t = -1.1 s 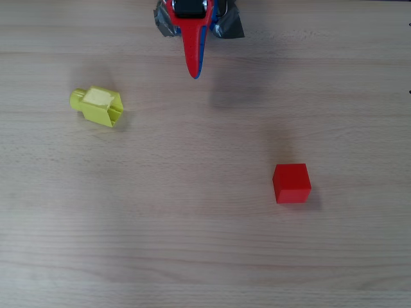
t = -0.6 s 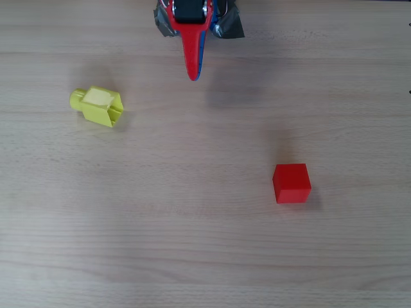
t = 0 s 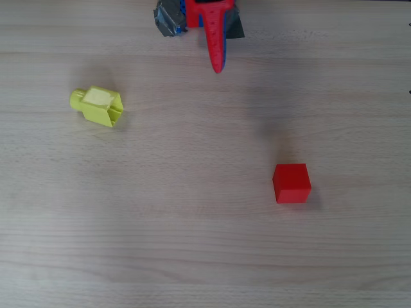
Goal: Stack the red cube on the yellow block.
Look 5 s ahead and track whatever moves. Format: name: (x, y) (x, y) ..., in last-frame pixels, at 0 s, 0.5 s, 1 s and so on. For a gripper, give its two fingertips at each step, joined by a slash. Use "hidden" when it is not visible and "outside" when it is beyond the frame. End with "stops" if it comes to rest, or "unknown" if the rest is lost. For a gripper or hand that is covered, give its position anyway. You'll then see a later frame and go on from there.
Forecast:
red cube: (292, 184) (292, 184) (292, 184) (292, 184) (292, 184) (291, 182) (287, 173) (269, 151) (236, 116) (176, 74) (123, 39)
red and blue gripper: (218, 73)/(220, 71) (258, 112)/(256, 103) (271, 132)/(259, 88) (289, 163)/(265, 96) (311, 196)/(275, 129) (307, 210)/(281, 154) (288, 196)/(280, 157) (267, 173)/(267, 139) (230, 140)/(239, 103) (165, 95)/(183, 62) (106, 57)/(133, 30)

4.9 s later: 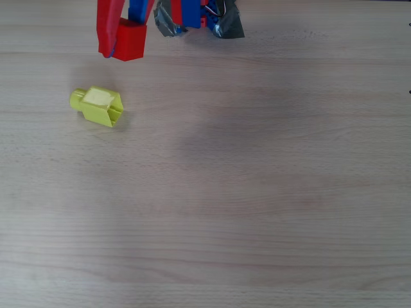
red cube: (125, 39) (117, 40) (105, 49) (98, 76) (97, 85) (97, 86) stops
red and blue gripper: (107, 57)/(135, 30) (102, 58)/(128, 31) (92, 68)/(117, 40) (87, 96)/(111, 67) (87, 104)/(110, 74) (83, 108)/(110, 74) (81, 104)/(111, 72) (80, 99)/(112, 70) (121, 69)/(131, 63) (195, 69)/(197, 69) (193, 67)/(195, 70)

